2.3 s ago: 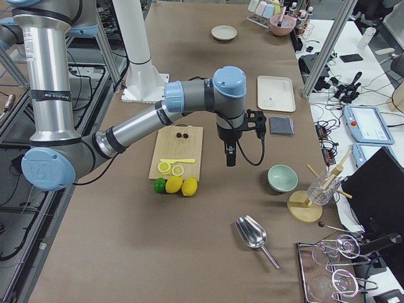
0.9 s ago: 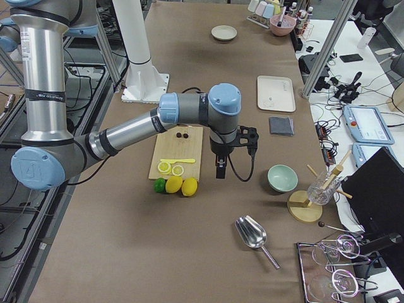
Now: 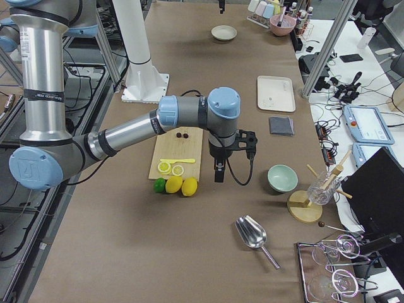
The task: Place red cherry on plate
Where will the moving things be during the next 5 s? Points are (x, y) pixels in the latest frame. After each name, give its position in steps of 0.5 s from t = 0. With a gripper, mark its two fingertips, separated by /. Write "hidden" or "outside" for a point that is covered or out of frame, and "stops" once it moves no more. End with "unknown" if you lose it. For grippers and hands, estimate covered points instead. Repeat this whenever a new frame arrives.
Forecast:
round cream plate: (224, 33) (224, 33) (224, 33) (224, 33) (224, 33) (224, 32) (227, 28) (229, 24) (230, 25) (226, 46) (221, 68)
robot's left gripper: (222, 13)/(221, 15) (225, 16)/(224, 19) (228, 23)/(227, 26) (226, 28)/(224, 31) (223, 28)/(221, 31) (222, 28)/(219, 31) (220, 30)/(220, 30) (221, 28)/(220, 29) (234, 17)/(234, 17) (237, 32)/(237, 32) (222, 61)/(222, 61)

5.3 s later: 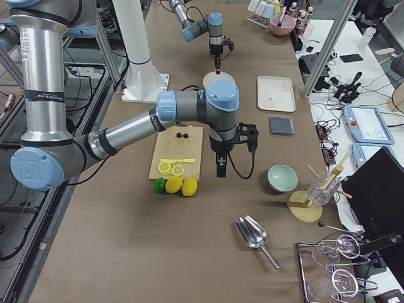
round cream plate: (218, 81) hidden hidden (217, 92) stops
robot's left gripper: (217, 75)/(218, 75) (215, 83)/(216, 83) (217, 74)/(218, 76) (224, 37)/(226, 39) (224, 20)/(225, 22) stops
robot's right gripper: (222, 155)/(222, 176) (222, 154)/(222, 176) (222, 153)/(222, 174) (223, 151)/(223, 172) (220, 139)/(220, 158) (216, 119)/(215, 135) (201, 112)/(199, 124) (189, 115)/(186, 126) (187, 127)/(185, 139) (186, 133)/(185, 141) (185, 136)/(184, 137)

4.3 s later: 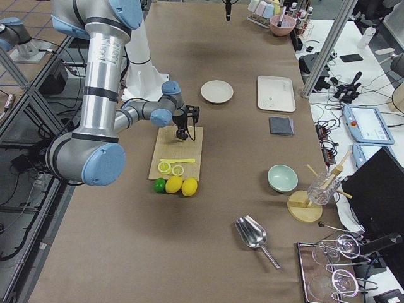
pair of dark red cherries: (182, 135) (181, 134) (185, 127) (201, 100) (217, 74) (218, 77) (219, 81) (219, 86) (220, 89) (221, 92) (221, 92)
robot's right gripper: (187, 130)/(185, 141) (185, 136)/(185, 139) (185, 131)/(185, 132) (199, 111)/(199, 113) (221, 76)/(221, 78) (223, 63)/(222, 64) (221, 76)/(221, 77) (222, 87)/(222, 88) (224, 87)/(223, 92) (226, 74)/(223, 83) (236, 100)/(236, 111)

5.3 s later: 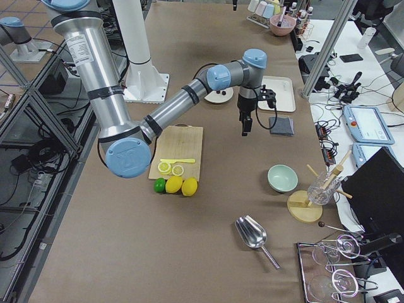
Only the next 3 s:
robot's left gripper: (234, 9)/(233, 12) (236, 8)/(236, 10) (236, 12)/(237, 15) (233, 14)/(234, 17) (226, 9)/(226, 12) (221, 3)/(222, 8) (218, 2)/(219, 7)
robot's right gripper: (241, 122)/(244, 135) (241, 142)/(246, 160) (232, 161)/(240, 181) (230, 170)/(238, 191) (219, 168)/(224, 191) (213, 177)/(216, 200) (218, 181)/(222, 204)

